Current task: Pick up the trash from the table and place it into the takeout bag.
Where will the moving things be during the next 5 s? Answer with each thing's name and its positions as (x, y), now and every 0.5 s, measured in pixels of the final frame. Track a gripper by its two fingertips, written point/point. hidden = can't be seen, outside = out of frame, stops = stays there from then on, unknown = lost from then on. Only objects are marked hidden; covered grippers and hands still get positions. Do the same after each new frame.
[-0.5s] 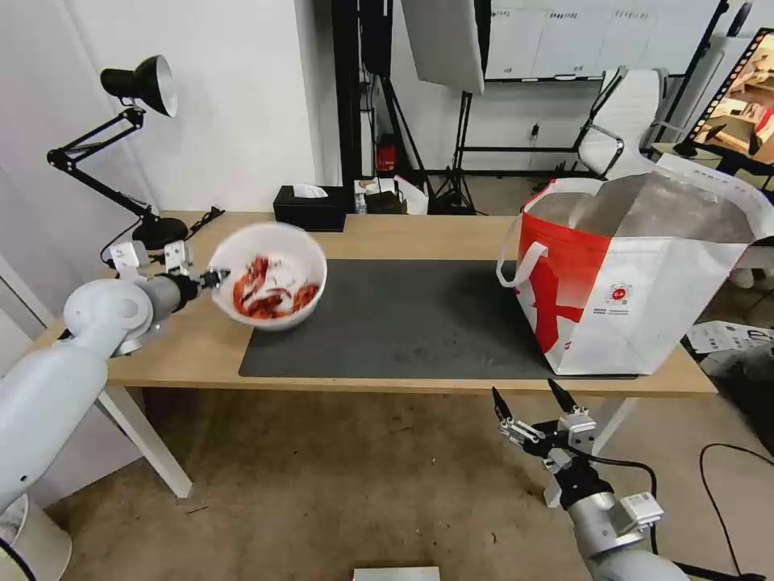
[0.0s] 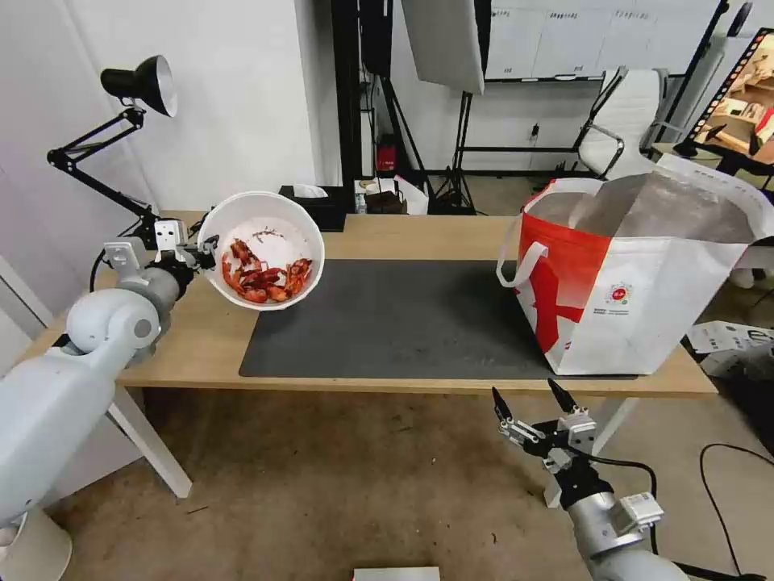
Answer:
white bowl with crayfish shells: (261, 251) (366, 208) (471, 166) (576, 123) (604, 153) (627, 188) (620, 210) (604, 228) (588, 247) stops
robot's left gripper: (215, 234)/(215, 234) (272, 188)/(272, 188) (415, 92)/(415, 92) (517, 100)/(517, 100) (549, 123)/(550, 123) (572, 151)/(572, 151) (574, 186)/(575, 186) (555, 188)/(582, 198) (466, 177)/(520, 195) (336, 227)/(389, 245) (228, 289)/(294, 301)

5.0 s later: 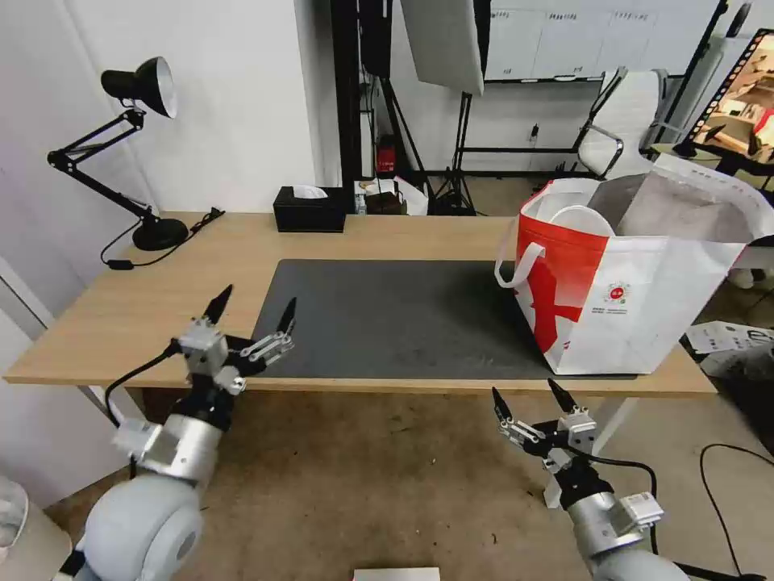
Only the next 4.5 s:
robot's left gripper: (228, 289)/(294, 301) (192, 300)/(266, 312) (187, 336)/(259, 342) (197, 378)/(263, 384) (203, 392)/(267, 397) (211, 391)/(274, 397) stops

